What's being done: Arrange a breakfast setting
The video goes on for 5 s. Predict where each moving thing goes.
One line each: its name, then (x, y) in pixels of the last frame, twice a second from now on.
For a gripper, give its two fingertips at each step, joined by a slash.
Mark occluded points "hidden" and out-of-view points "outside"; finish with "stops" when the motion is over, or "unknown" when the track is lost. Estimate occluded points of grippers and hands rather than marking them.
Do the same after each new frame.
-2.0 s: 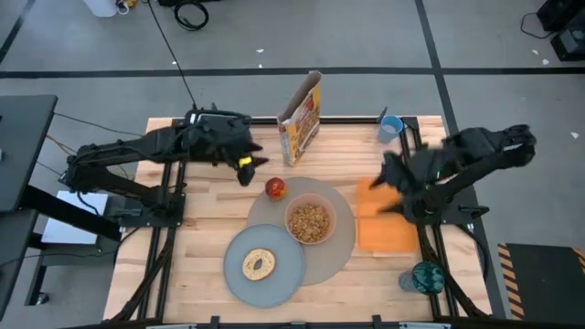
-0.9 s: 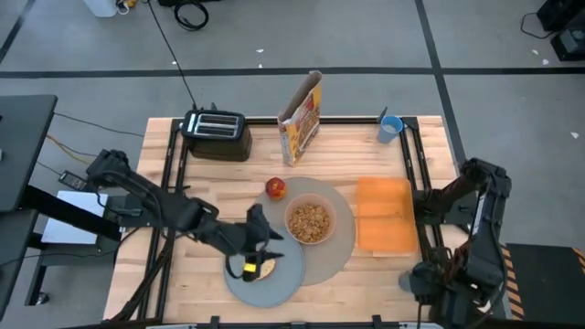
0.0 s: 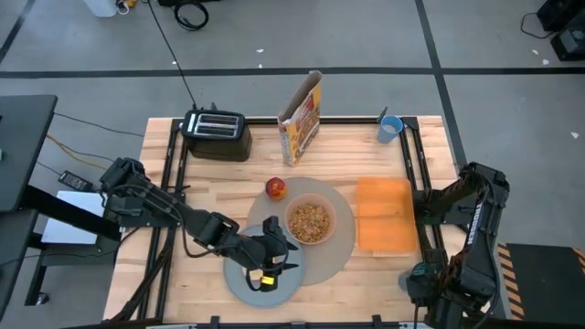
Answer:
dark metal spoon: hidden hidden hidden hidden hidden hidden (350, 237) (338, 220) (322, 200) (306, 190) (308, 178)
translucent teal tumbler: (422, 279) (422, 271) (417, 281) (411, 281) (403, 270) stops
robot's left gripper: (297, 250)/(298, 266) (298, 250)/(298, 266) (300, 250)/(300, 267) (300, 251)/(300, 267) (300, 252)/(300, 269) (307, 255)/(306, 272) (320, 232)/(324, 247) (316, 205)/(322, 217) (314, 190)/(317, 195) (307, 188)/(308, 189) (295, 162)/(296, 162)
robot's right gripper: (439, 295)/(438, 289) (444, 296)/(444, 295) (447, 303)/(447, 302) (445, 305)/(445, 305) (432, 297)/(432, 297) (419, 287)/(419, 287) (354, 250)/(354, 250) (328, 209)/(328, 209) (321, 197)/(321, 197) (325, 187)/(333, 181) (320, 192)/(330, 177)

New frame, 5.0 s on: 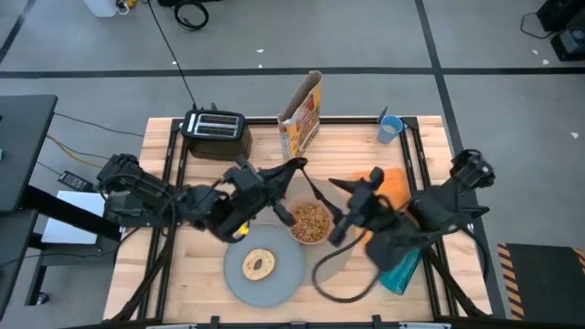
dark metal spoon: (308, 178) (307, 154) (303, 151) (306, 152) (313, 160) (337, 199) (359, 234) (355, 232) (352, 224) (345, 224) (341, 226)
robot's left gripper: (295, 162)/(296, 162) (301, 142)/(301, 142) (297, 138)/(298, 139) (295, 139)/(299, 142) (257, 123)/(269, 132) (238, 137)/(249, 147) (233, 149)/(242, 161) (237, 159)/(244, 172) (237, 164)/(244, 178) stops
robot's right gripper: (320, 192)/(330, 177) (309, 155)/(317, 148) (304, 146)/(305, 145) (300, 151)/(300, 150) (309, 159)/(309, 158) (334, 197)/(335, 196) (354, 241)/(354, 241) (354, 241)/(355, 241) (352, 223)/(353, 223) (342, 226)/(343, 226) (338, 228)/(338, 228)

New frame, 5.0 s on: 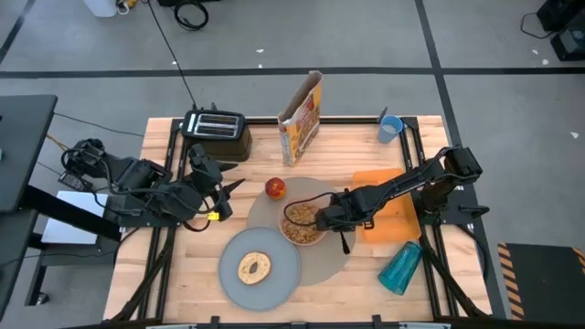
robot's left gripper: (238, 165)/(245, 179) (238, 165)/(245, 179) (238, 165)/(245, 179) (238, 165)/(245, 179) (238, 165)/(245, 179) (238, 167)/(245, 181) (253, 160)/(259, 175) (254, 158)/(260, 172) (253, 155)/(259, 168) (244, 146)/(251, 159) (239, 140)/(246, 154)
robot's right gripper: (338, 228)/(338, 228) (341, 230)/(342, 230) (340, 229)/(343, 230) (341, 230)/(343, 229) (340, 229)/(344, 229) (345, 214)/(351, 213) (379, 142)/(387, 140) (379, 125)/(385, 122) (381, 131)/(382, 131) (367, 157)/(367, 157) (338, 187)/(338, 187)

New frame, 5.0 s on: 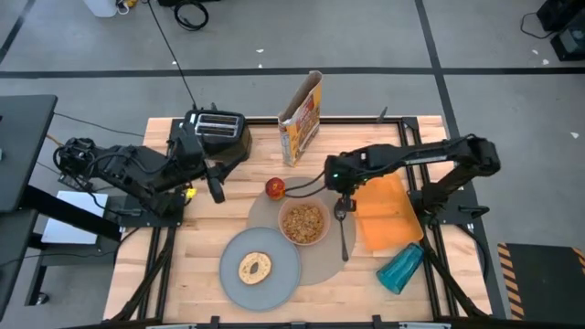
robot's left gripper: (239, 140)/(246, 154) (238, 157)/(244, 171) (238, 157)/(244, 172) (239, 158)/(244, 172) (238, 159)/(244, 173) (239, 168)/(244, 183) (238, 174)/(242, 189) (237, 179)/(240, 196) (248, 202)/(249, 219) (241, 231)/(240, 249) (235, 242)/(232, 262)
robot's right gripper: (338, 187)/(338, 187) (329, 194)/(329, 193) (329, 196)/(329, 190) (360, 198)/(367, 191) (353, 208)/(359, 205) (355, 198)/(357, 198) (358, 192)/(361, 192) (363, 204)/(369, 196) (400, 275)/(387, 257) (415, 305)/(390, 293) (407, 298)/(388, 289)

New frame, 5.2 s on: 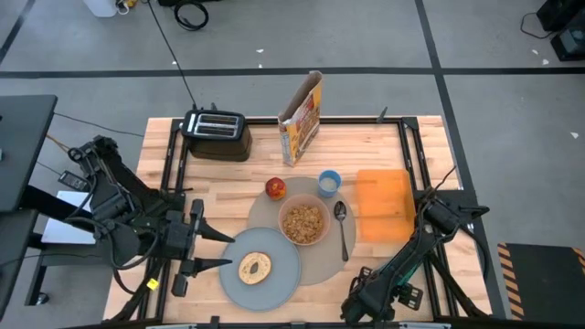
translucent teal tumbler: (399, 269) (395, 264) (390, 258) (386, 253) hidden hidden (390, 126) stops
robot's left gripper: (235, 242)/(232, 262) (237, 239)/(234, 259) (244, 226)/(243, 245) (246, 219)/(245, 237) (254, 187)/(257, 203) (236, 152)/(242, 166) (218, 148)/(223, 162) (216, 145)/(221, 160) (222, 154)/(227, 167) (252, 176)/(252, 178) (226, 165)/(226, 165)
robot's right gripper: (408, 292)/(393, 285) (405, 275)/(397, 272) (402, 287)/(400, 286) (393, 274)/(393, 273) (374, 174)/(375, 173) (376, 135)/(377, 134) (380, 124)/(381, 124) (381, 120)/(386, 119) (354, 113)/(359, 111) (329, 153)/(329, 153) (342, 161)/(342, 160)

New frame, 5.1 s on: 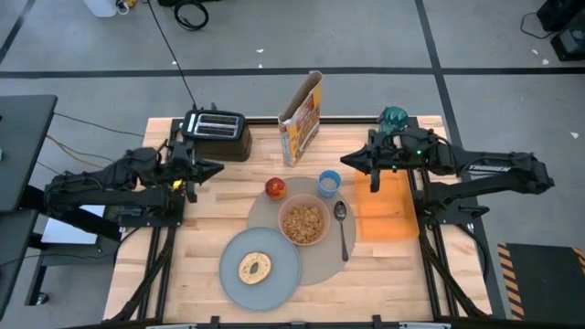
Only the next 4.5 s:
robot's left gripper: (225, 167)/(225, 168) (219, 161)/(219, 162) (214, 167)/(214, 169) (219, 176)/(219, 178) (224, 171)/(224, 172) (224, 175)/(224, 176) (219, 171)/(219, 172) (228, 182)/(228, 184) stops
robot's right gripper: (340, 160)/(340, 159) (331, 167)/(331, 166) (349, 192)/(348, 191) (368, 185)/(368, 185) (373, 194)/(373, 194) (365, 195)/(365, 195) stops

